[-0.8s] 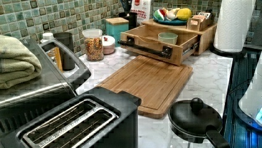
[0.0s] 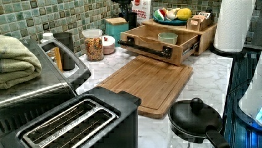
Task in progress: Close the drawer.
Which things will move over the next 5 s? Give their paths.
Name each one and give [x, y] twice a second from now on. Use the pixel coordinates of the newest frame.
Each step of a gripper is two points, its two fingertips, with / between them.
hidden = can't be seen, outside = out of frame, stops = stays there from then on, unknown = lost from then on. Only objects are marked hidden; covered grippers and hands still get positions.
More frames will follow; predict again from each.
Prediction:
wooden drawer with black handle: [160, 43] [160, 43] [160, 43] [160, 43] [160, 43] [160, 43] [160, 43] [164, 42] [168, 39] [173, 37] [176, 36]
light green bowl: [168, 39] [168, 39] [168, 39] [168, 39] [168, 39] [168, 39] [168, 39] [170, 38] [174, 36] hidden hidden
black robot gripper: [126, 25]/[129, 25] [125, 41]/[128, 42] [117, 45]/[119, 45] [120, 48]/[122, 48] [123, 51]/[126, 51] [126, 53]/[129, 54] [126, 52]/[129, 53] [132, 49]/[135, 49] [139, 46]/[142, 46] [147, 42]/[150, 42] [152, 40]/[155, 40]

